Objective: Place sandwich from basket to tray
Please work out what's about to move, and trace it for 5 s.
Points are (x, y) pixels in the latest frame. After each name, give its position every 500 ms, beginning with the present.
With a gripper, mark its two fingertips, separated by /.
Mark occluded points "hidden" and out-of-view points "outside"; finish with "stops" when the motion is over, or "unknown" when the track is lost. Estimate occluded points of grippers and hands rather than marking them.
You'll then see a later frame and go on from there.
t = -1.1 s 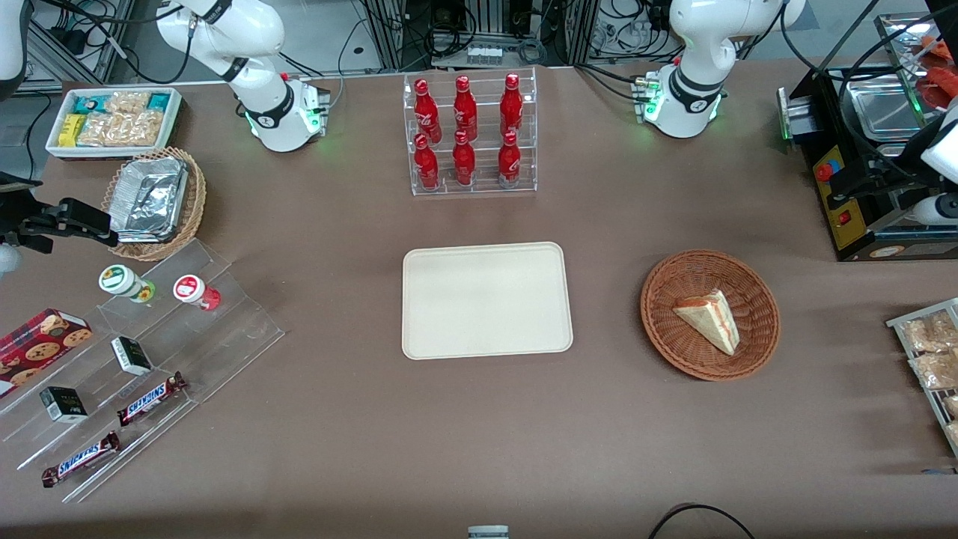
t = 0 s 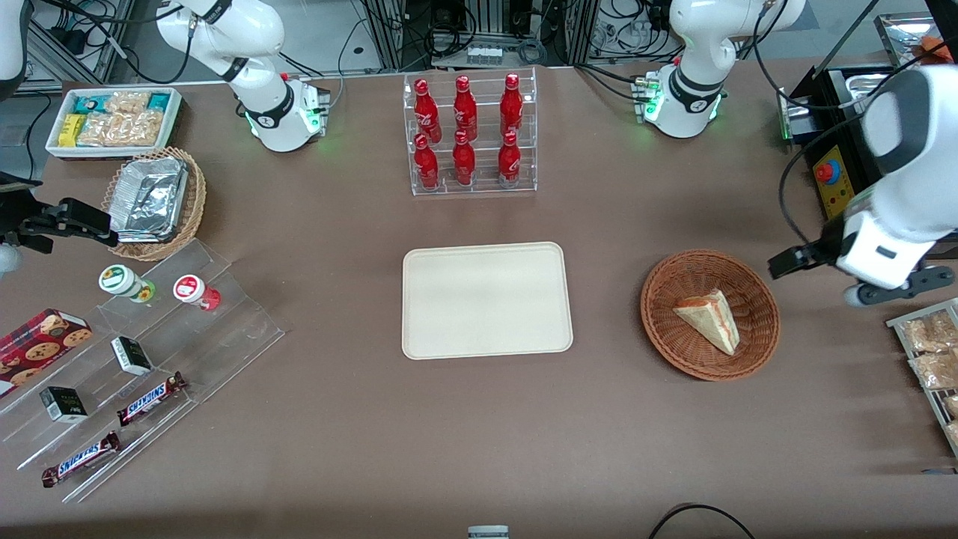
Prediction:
triangular sandwich: (713, 319) (713, 319) (713, 319) (713, 319) (712, 317) (709, 310) (707, 302) (665, 297) (576, 294) (509, 295) (492, 302)
gripper: (774, 274)/(824, 260) (732, 306)/(765, 283) (715, 313)/(746, 289) (707, 316)/(737, 292) (701, 315)/(730, 292) (705, 312)/(718, 301) (723, 294)/(729, 290) (657, 268)/(665, 266) (553, 257)/(560, 257) (511, 266)/(518, 266) (491, 279)/(497, 279)

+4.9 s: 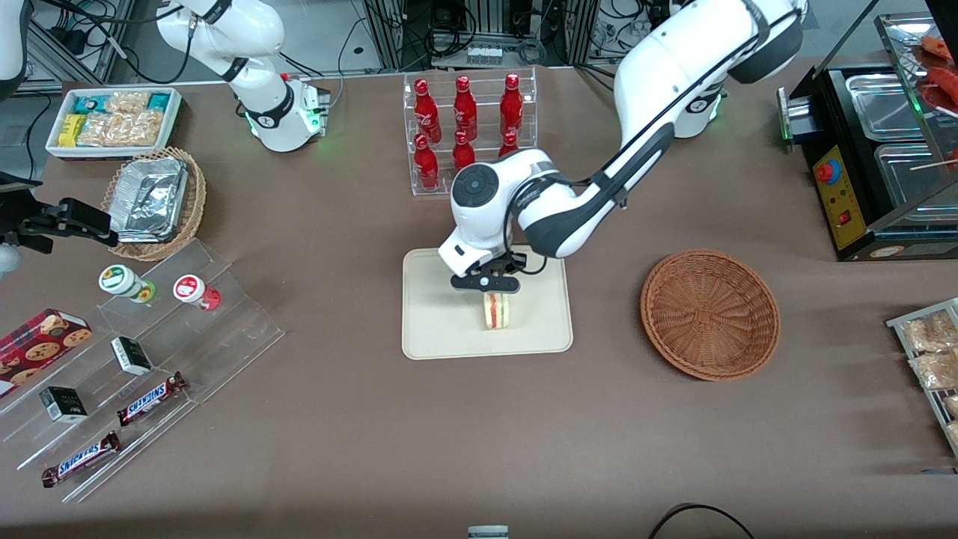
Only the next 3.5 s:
gripper: (494, 276)/(501, 277) (482, 278)/(488, 278) (473, 281)/(495, 281) (492, 286)/(538, 275) (602, 278)/(652, 255) (703, 253)/(760, 233) (812, 203)/(877, 194) (841, 176)/(907, 174)

